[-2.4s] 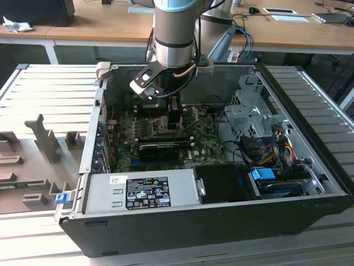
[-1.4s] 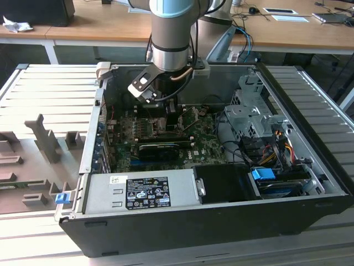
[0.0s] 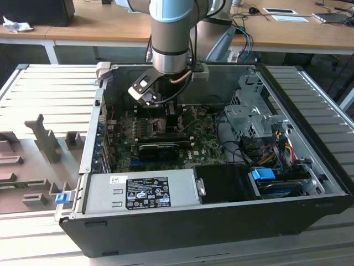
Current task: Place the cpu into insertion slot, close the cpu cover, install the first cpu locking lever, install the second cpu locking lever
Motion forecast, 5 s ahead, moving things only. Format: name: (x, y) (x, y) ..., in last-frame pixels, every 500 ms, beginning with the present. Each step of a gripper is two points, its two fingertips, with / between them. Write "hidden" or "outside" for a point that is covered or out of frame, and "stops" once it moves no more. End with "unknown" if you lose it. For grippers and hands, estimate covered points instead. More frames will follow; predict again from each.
gripper: (172, 136)/(170, 125) (171, 136)/(169, 125) (171, 137)/(169, 126) (171, 138)/(169, 126) (171, 138)/(169, 125) (171, 137)/(169, 124) (171, 134)/(169, 122) (170, 131)/(170, 127) (170, 128)/(170, 127) stops

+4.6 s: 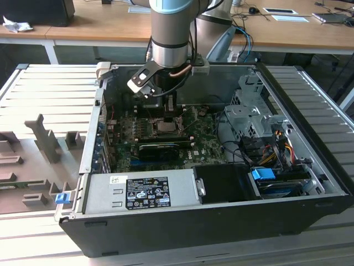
gripper: (170, 126)/(170, 126) (172, 126)/(172, 126) (173, 126)/(173, 125) (173, 125)/(173, 125) (173, 125)/(173, 124) (173, 124)/(173, 124) (173, 124)/(173, 124) (173, 124)/(173, 124) (173, 123)/(173, 123) (173, 120)/(173, 120) (173, 115)/(173, 115)

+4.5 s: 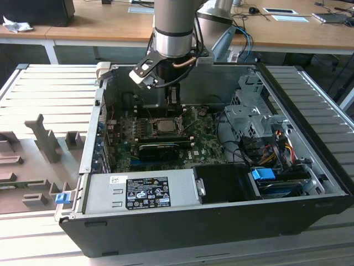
gripper: (173, 120)/(173, 120) (173, 115)/(173, 115) (173, 111)/(173, 111) (173, 109)/(173, 108) (174, 106)/(174, 106) (174, 103)/(174, 103) (174, 101)/(174, 101) (174, 99)/(174, 99) (174, 96)/(174, 96) (174, 94)/(174, 94) (174, 91)/(174, 91)

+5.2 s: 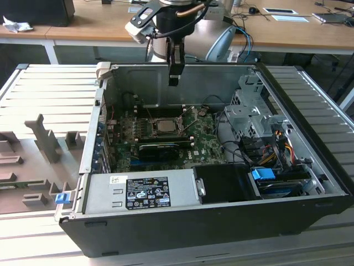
gripper: (174, 90)/(174, 90) (174, 87)/(174, 86) (177, 85)/(177, 85) (179, 87)/(179, 87) (180, 91)/(180, 91) (181, 92)/(181, 92) (182, 95)/(182, 94) (184, 96)/(184, 96) stops

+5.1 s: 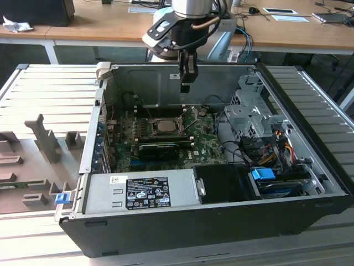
gripper: (186, 97)/(186, 97) (187, 97)/(187, 97) (187, 98)/(187, 98) (188, 99)/(188, 98) (190, 101)/(190, 101) (190, 105)/(190, 105) (190, 107)/(190, 107) (192, 109)/(192, 109) (198, 112)/(198, 112) (204, 113)/(204, 113) (206, 116)/(206, 116)

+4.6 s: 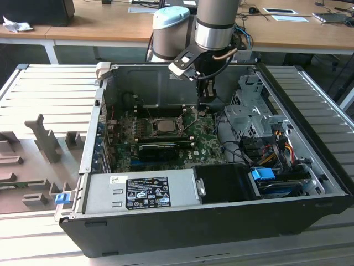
metal CPU socket cover: (188, 118) (188, 118) (187, 118) (186, 117) (184, 117) (182, 117) (181, 117) (180, 117) (180, 117) (178, 118) (174, 120)
gripper: (204, 113)/(204, 113) (206, 117)/(206, 116) (204, 117)/(204, 117) (201, 116)/(201, 116) (195, 116)/(195, 116) (193, 117)/(193, 116) stops

